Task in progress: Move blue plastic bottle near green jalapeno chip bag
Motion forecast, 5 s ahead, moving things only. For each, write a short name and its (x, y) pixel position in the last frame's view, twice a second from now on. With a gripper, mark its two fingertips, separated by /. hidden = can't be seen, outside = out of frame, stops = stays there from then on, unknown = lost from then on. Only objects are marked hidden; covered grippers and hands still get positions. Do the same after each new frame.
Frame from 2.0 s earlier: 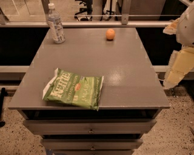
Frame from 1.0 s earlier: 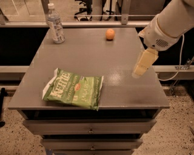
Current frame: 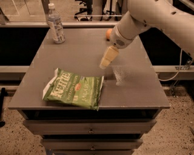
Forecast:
clear plastic bottle with blue label: (56, 25) (56, 25) (56, 25) (56, 25) (56, 25) (56, 25) (56, 25) (56, 25) (55, 25) (61, 25) (69, 28)
robot gripper with yellow fingers: (102, 67)/(111, 37) (101, 66)/(110, 36) (93, 58)/(104, 32) (83, 49)/(95, 27) (72, 42)/(85, 23) (61, 36)/(74, 19) (49, 32)/(63, 17) (47, 30)/(58, 18) (47, 25)/(53, 19) (53, 26)/(59, 20) (60, 28)/(66, 22)

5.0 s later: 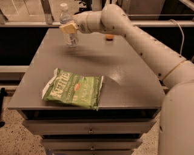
clear plastic bottle with blue label: (69, 28) (81, 37) (86, 40) (86, 40) (86, 40) (86, 40) (86, 40) (89, 36) (91, 45) (83, 45) (80, 39)
robot gripper with yellow fingers: (60, 28)/(66, 22) (72, 38)/(77, 28) (78, 41)/(83, 31) (78, 41)/(83, 31) (78, 41)/(83, 31) (78, 41)/(83, 31) (78, 41)/(83, 31) (79, 35)/(85, 26) (78, 36)/(84, 28) (87, 35)/(88, 33) (92, 38)/(93, 35)

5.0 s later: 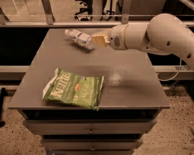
clear plastic bottle with blue label: (80, 39) (81, 42) (80, 44) (80, 44) (80, 44) (80, 43) (80, 43) (80, 43) (80, 43) (74, 44) (73, 42)
robot gripper with yellow fingers: (92, 38)/(93, 35) (90, 39)/(91, 37) (89, 40)/(91, 37) (83, 48)/(97, 33) (81, 53)/(101, 32) (81, 56)/(100, 34) (77, 59)/(96, 39) (76, 59)/(92, 41) (75, 58)/(87, 45) (75, 57)/(81, 50) (75, 57)/(80, 51)

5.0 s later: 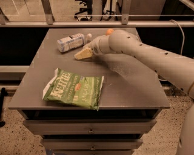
robot gripper with yellow fingers: (75, 57)/(80, 51) (75, 56)/(80, 50) (75, 56)/(86, 45) (75, 55)/(91, 38) (70, 48)/(82, 32) (65, 42)/(75, 28) (67, 47)/(74, 31) (71, 51)/(75, 34) (74, 53)/(76, 35) (74, 52)/(76, 36) (74, 48)/(75, 38)

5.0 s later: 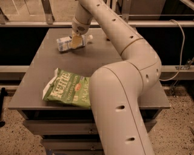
clear plastic bottle with blue label: (73, 43) (75, 40) (79, 36) (90, 32) (103, 30) (114, 36) (121, 45) (125, 55) (128, 62) (129, 67) (129, 70)
robot gripper with yellow fingers: (74, 48)/(75, 38) (75, 45)/(76, 35) (80, 41)/(81, 31) (89, 37)/(90, 27) (101, 36)/(102, 26) (111, 43)/(112, 32) (118, 51)/(119, 40) (122, 61)/(123, 49) (125, 69)/(126, 57) (125, 74)/(127, 61) (125, 76)/(127, 64)

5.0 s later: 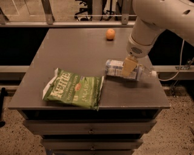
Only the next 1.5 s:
clear plastic bottle with blue label: (129, 70) (126, 70) (122, 70) (122, 70)
robot gripper with yellow fingers: (125, 76)/(127, 64) (123, 79)/(126, 63) (119, 87)/(125, 59) (121, 83)/(128, 52)

